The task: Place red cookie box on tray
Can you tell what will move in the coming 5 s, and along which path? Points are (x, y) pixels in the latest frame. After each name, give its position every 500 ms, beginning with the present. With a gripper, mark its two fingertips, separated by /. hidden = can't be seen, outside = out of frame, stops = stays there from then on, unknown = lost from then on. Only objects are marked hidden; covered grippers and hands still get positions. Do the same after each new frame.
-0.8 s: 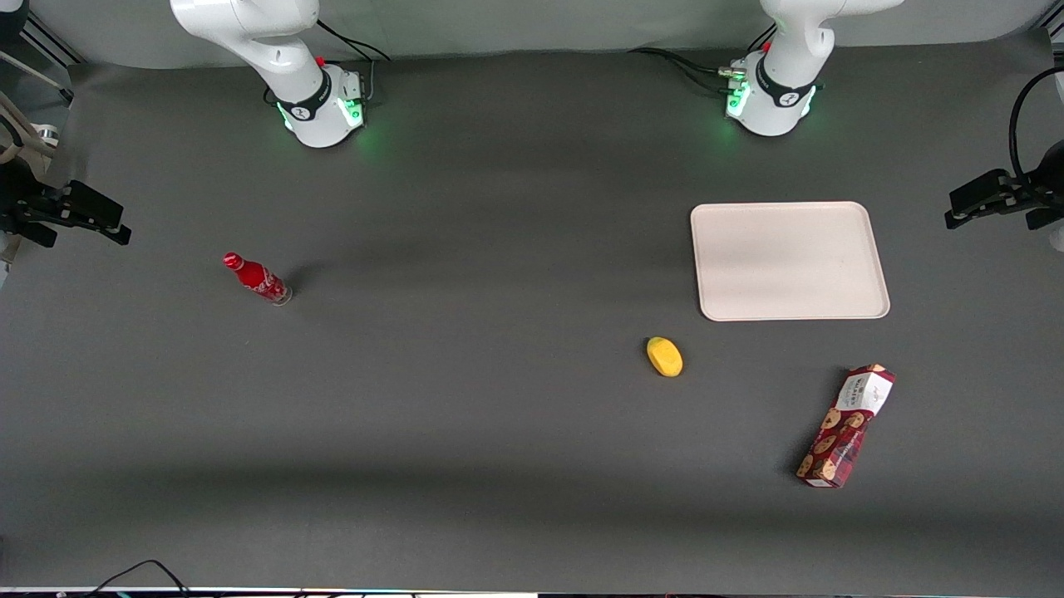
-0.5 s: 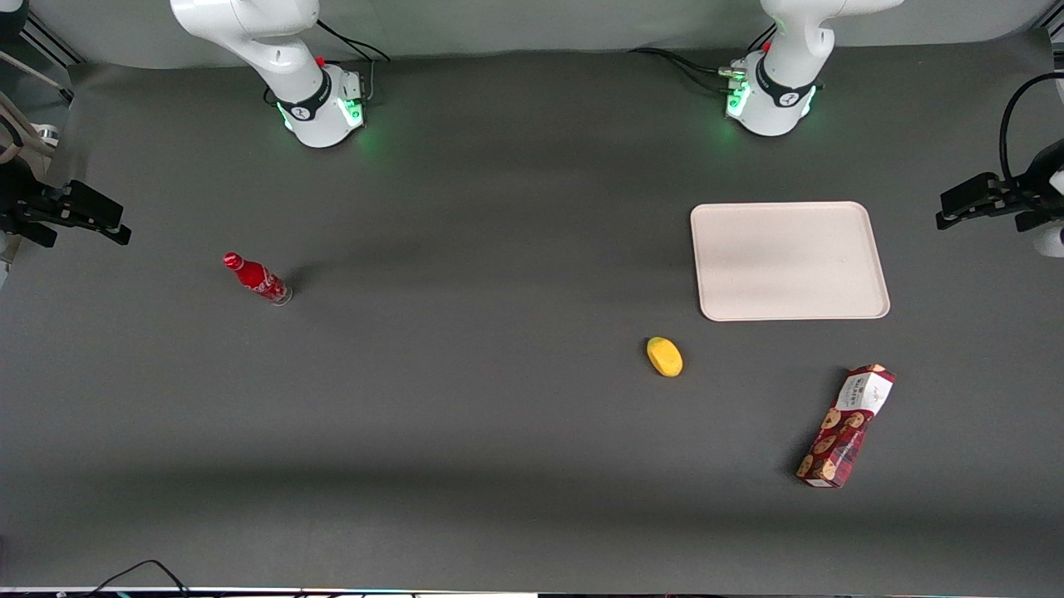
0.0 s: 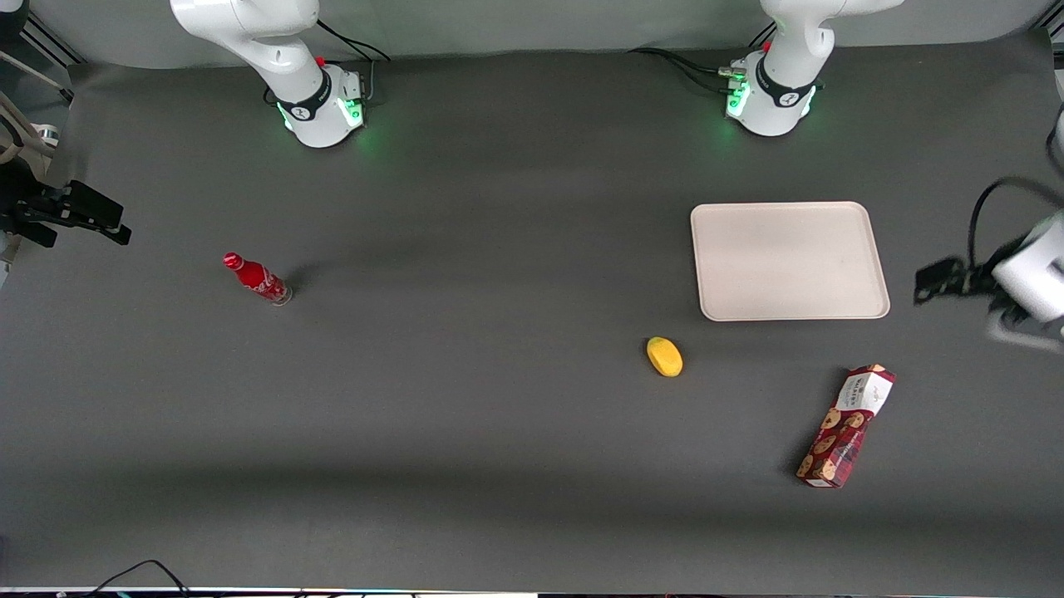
red cookie box: (844, 427) (844, 427) (844, 427) (846, 427) (862, 416) (917, 346) (912, 287) (882, 257) (871, 255) stops
gripper: (918, 298)/(987, 310) (871, 363)/(927, 386) (838, 400)/(887, 426) (826, 411)/(865, 433) (858, 419)/(861, 421) (939, 343)/(942, 344) (919, 281)/(922, 282) (879, 252)/(882, 252) (872, 248)/(876, 248) (866, 256)/(903, 255) (919, 286)/(982, 287)

